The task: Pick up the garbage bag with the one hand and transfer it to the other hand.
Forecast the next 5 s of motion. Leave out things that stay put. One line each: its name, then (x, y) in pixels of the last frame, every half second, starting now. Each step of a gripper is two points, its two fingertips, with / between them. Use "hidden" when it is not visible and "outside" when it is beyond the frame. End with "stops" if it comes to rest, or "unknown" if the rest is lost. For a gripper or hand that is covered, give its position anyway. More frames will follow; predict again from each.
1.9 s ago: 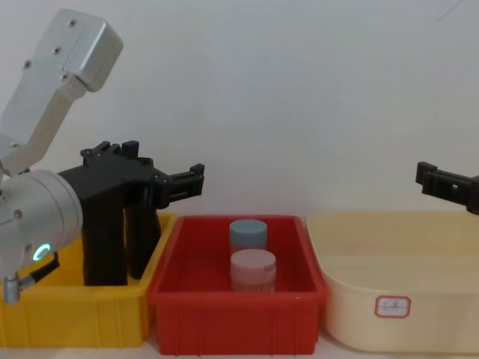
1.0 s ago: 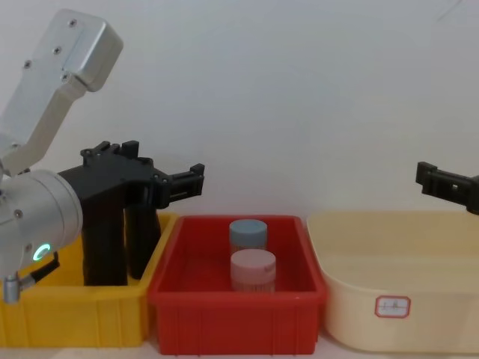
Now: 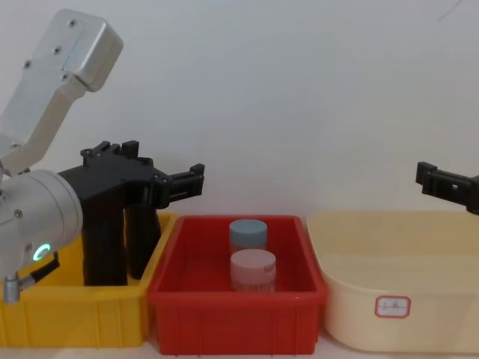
robot's left gripper: (137, 147)/(198, 172) (137, 147)/(198, 172) (131, 150)/(192, 176) (88, 158)/(149, 183) (51, 170)/(111, 190) (39, 175)/(99, 194) (36, 178)/(96, 196) (41, 186)/(99, 203) (67, 191)/(123, 207) (63, 191)/(119, 207) (77, 192)/(132, 207)

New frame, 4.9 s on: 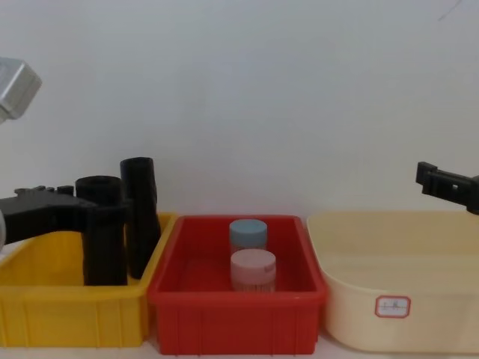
black garbage bag roll: (103, 241) (103, 241) (103, 240) (102, 240) (102, 230) (109, 182) (115, 135) (142, 116) (175, 105) (207, 102) (240, 102)
robot's left gripper: (72, 191)/(128, 206) (87, 198)/(142, 212) (86, 201)/(140, 215) (95, 204)/(132, 214) (100, 205)/(127, 212) (110, 166)/(136, 172) (114, 95)/(139, 97) (132, 66)/(156, 65) (179, 62)/(200, 59) (224, 61)/(245, 57) (254, 61)/(275, 57)
robot's right gripper: (418, 168)/outside (418, 168)/outside (418, 168)/outside (418, 168)/outside (418, 168)/outside (406, 152)/(469, 143) (380, 129)/(435, 120) (353, 121)/(396, 108) (333, 132)/(372, 115) (321, 143)/(362, 128) (304, 155)/(346, 142)

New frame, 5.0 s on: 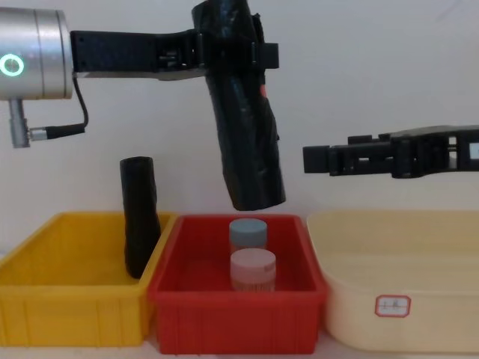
black garbage bag roll: (240, 102) (254, 101) (265, 103) (270, 107) (268, 113) (266, 113) (265, 112) (279, 99) (313, 87) (353, 91) (380, 105)
robot's left gripper: (254, 61)/(275, 57) (271, 61)/(292, 55) (276, 60)/(299, 53) (284, 66)/(307, 59) (290, 72)/(313, 64) (291, 75)/(314, 67) (292, 75)/(316, 66) (283, 79)/(327, 63) (270, 77)/(316, 59) (241, 72)/(286, 50) (208, 78)/(252, 57)
robot's right gripper: (304, 155)/(346, 142) (285, 158)/(328, 147) (253, 158)/(299, 148) (221, 157)/(268, 147) (203, 156)/(249, 148) (205, 152)/(234, 147) (208, 148)/(234, 144) (223, 135)/(249, 131) (257, 125)/(282, 122) (301, 126)/(325, 122) (335, 142)/(358, 137)

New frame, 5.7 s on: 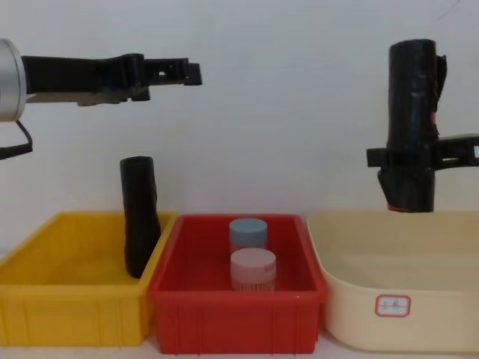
black garbage bag roll: (412, 126) (415, 169) (371, 270) (385, 272) stops
robot's left gripper: (148, 89)/(198, 75) (112, 102)/(166, 92) (100, 106)/(155, 98) (96, 107)/(152, 99) stops
robot's right gripper: (367, 154)/(389, 149) (384, 171)/(410, 166) (384, 179)/(425, 170) (365, 177)/(404, 167) (304, 179)/(342, 169) (280, 202)/(320, 187) (260, 232)/(299, 211) (246, 247)/(283, 221) (238, 259)/(274, 230) (226, 270)/(261, 239) (224, 279)/(257, 246)

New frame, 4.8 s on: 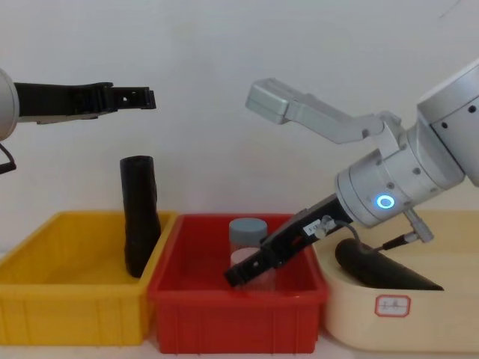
pink-lidded toothpick jar: (253, 285) (253, 275) (252, 265) (252, 255) (287, 191) (328, 147) (387, 183) (432, 222) (459, 271) stops
robot's left gripper: (95, 108)/(151, 100) (95, 108)/(151, 100) (95, 108)/(151, 100) (95, 108)/(151, 100) (95, 108)/(151, 100) (95, 108)/(151, 100) (95, 108)/(151, 100) (95, 108)/(151, 100) (95, 108)/(151, 100) (111, 110)/(165, 103) (153, 122)/(203, 116)
robot's right gripper: (224, 277)/(258, 245) (227, 277)/(254, 250) (229, 275)/(251, 253) (230, 241)/(253, 221) (251, 146)/(278, 132) (312, 121)/(340, 108) (371, 164)/(399, 150) (410, 195)/(439, 181) (417, 209)/(460, 188) (409, 189)/(454, 170) (385, 142)/(434, 127)

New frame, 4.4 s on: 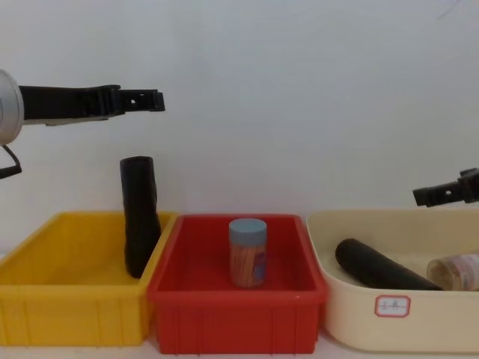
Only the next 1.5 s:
robot's left gripper: (106, 109)/(161, 102) (147, 119)/(198, 113) (169, 130)/(219, 125) (176, 134)/(225, 129)
robot's right gripper: (412, 195)/(456, 175) (391, 152)/(439, 137) (365, 100)/(419, 92) (361, 76)/(417, 71)

